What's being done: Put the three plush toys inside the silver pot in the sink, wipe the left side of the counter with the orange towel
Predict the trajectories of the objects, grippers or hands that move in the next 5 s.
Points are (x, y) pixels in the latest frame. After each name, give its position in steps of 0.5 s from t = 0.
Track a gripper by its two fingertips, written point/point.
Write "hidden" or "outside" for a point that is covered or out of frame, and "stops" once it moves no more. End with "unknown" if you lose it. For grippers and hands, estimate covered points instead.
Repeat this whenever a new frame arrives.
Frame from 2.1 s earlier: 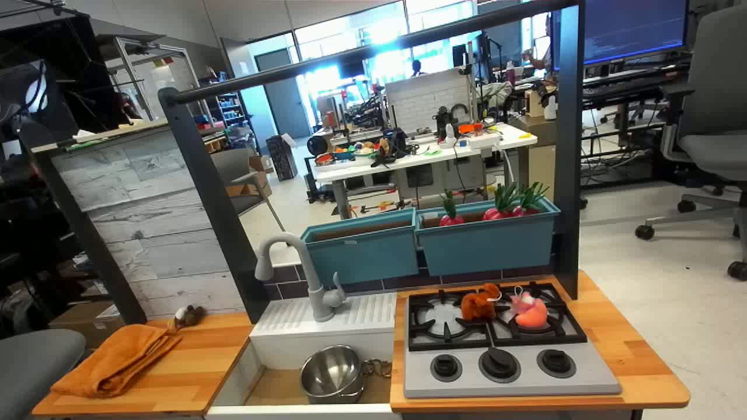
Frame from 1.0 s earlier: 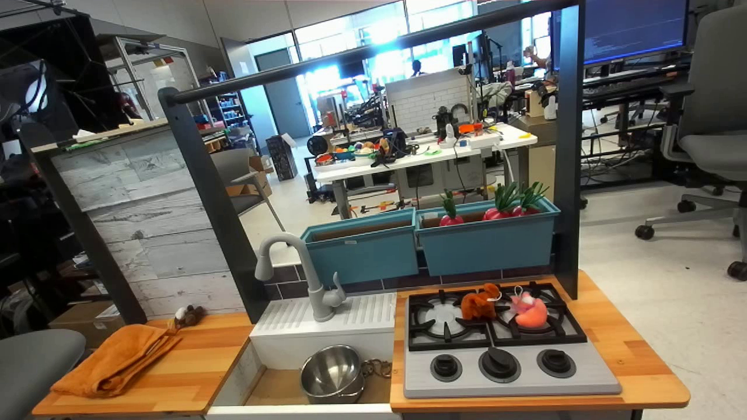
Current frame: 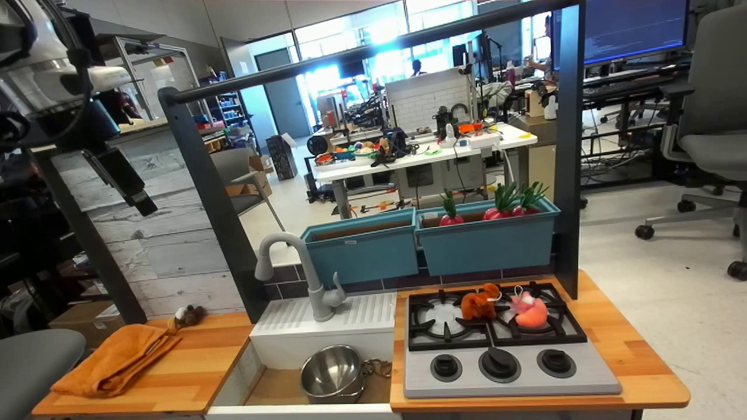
gripper: (153, 212)/(140, 204) (169, 211)/(135, 210) (170, 226)/(128, 223) (167, 266)/(127, 264) (193, 298)/(158, 297) (200, 299)/(165, 298) (205, 322)/(172, 322) (205, 323)/(171, 324) (204, 318)/(179, 318) (199, 320)/(190, 320) (208, 313)/(201, 314)

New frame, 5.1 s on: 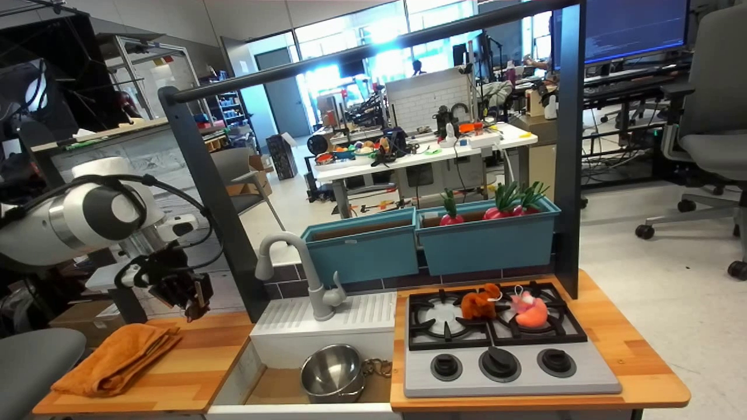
brown and white plush toy: (194, 308) (255, 322) (316, 336) (325, 342) (329, 358) (333, 373) stops
gripper: (205, 315)/(198, 316) (241, 315)/(235, 314) (324, 346)/(319, 342) (330, 348)/(324, 341) (319, 336)/(303, 322) (332, 289)/(318, 279) (338, 288)/(321, 281) (352, 275)/(319, 279) (369, 255)/(325, 264) (393, 255)/(352, 266) (470, 302)/(428, 304)

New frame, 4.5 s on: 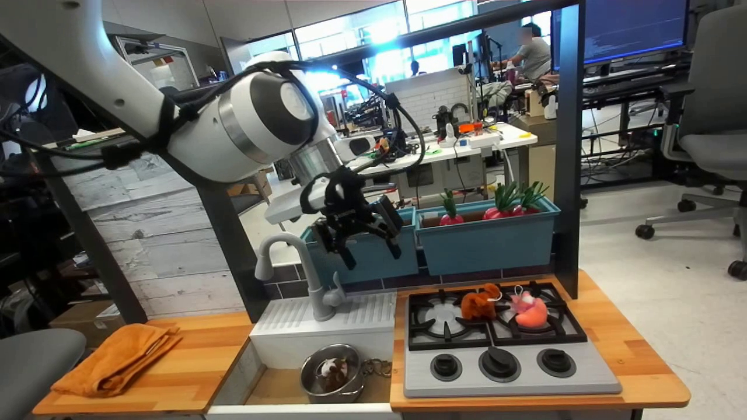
orange-brown plush toy: (480, 303) (480, 303) (479, 303) (472, 302) (466, 301) (442, 288) (395, 274) (328, 328) (291, 359) (300, 354) (317, 359)
gripper: (399, 257)/(357, 268) (471, 305)/(429, 306) (484, 305)/(447, 298) (504, 312)/(469, 300) (492, 313)/(476, 307) (444, 279)/(437, 278) (401, 263)/(393, 264) (327, 321)/(318, 322) (295, 362)/(285, 363) (311, 349)/(302, 350) (323, 346)/(299, 349)

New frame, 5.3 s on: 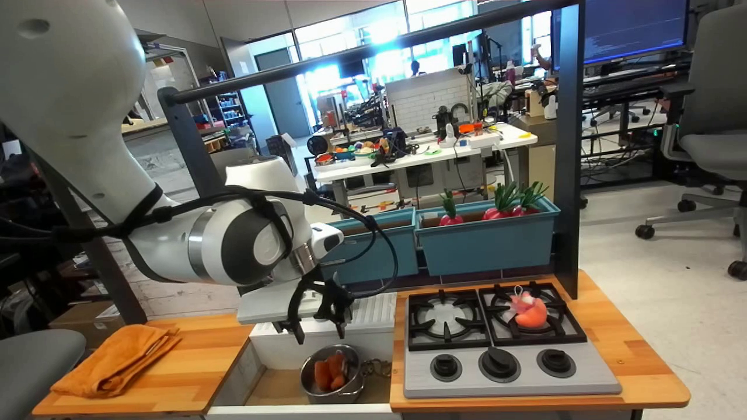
pink plush toy: (529, 310) (529, 310) (529, 310) (529, 310) (529, 310) (529, 310) (529, 310) (529, 310) (529, 311) (527, 310) (482, 266)
gripper: (341, 336)/(305, 341) (379, 294)/(334, 300) (439, 261)/(391, 261) (476, 257)/(426, 255) (528, 287)/(476, 276) (552, 312)/(501, 295) (585, 318)/(532, 299) (564, 305)/(517, 285) (548, 309)/(527, 298) (535, 303)/(533, 301) (482, 254)/(481, 253)

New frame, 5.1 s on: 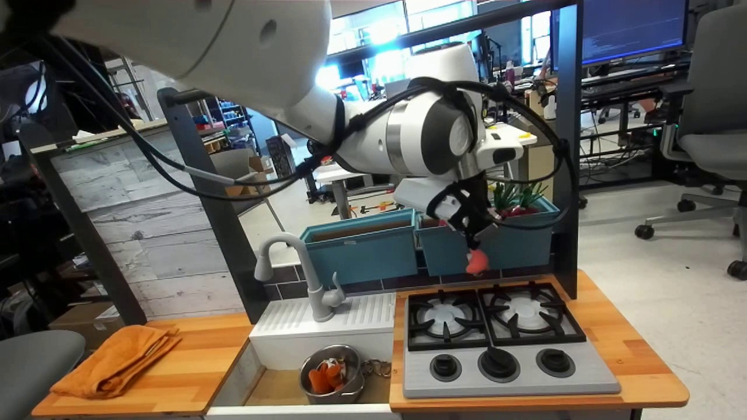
pink plush toy: (476, 260) (419, 285) (361, 310) (316, 358) (310, 386) stops
gripper: (476, 246)/(475, 246) (435, 228)/(434, 228) (366, 286)/(365, 286) (314, 339)/(311, 339) (321, 344)/(306, 345) (325, 316)/(293, 319) (229, 270)/(178, 280) (153, 300)/(93, 315) (175, 306)/(119, 319) (162, 315)/(112, 333) (132, 331)/(83, 350)

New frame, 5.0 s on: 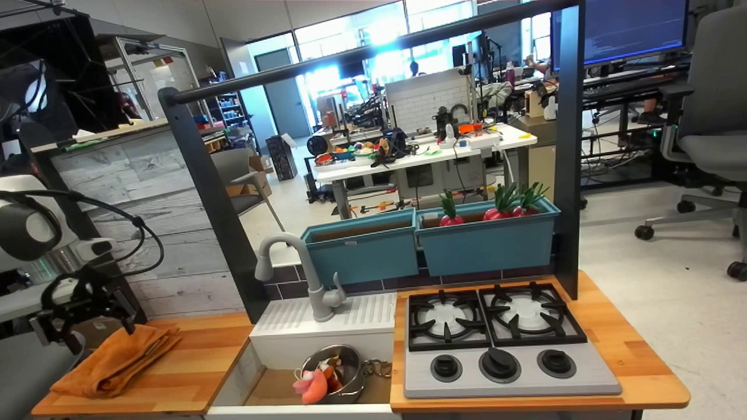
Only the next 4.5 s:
orange towel: (118, 360) (118, 360) (118, 360) (119, 360) (152, 364) (162, 371) (144, 375) (119, 377) (93, 379) (90, 382)
gripper: (132, 331)/(83, 350) (141, 339)/(93, 357) (140, 347)/(93, 365) (142, 356)/(97, 373) (170, 360)/(126, 375) (197, 363)/(155, 375) (126, 376)/(77, 393) (142, 349)/(99, 364) (203, 330)/(165, 339) (126, 339)/(78, 351)

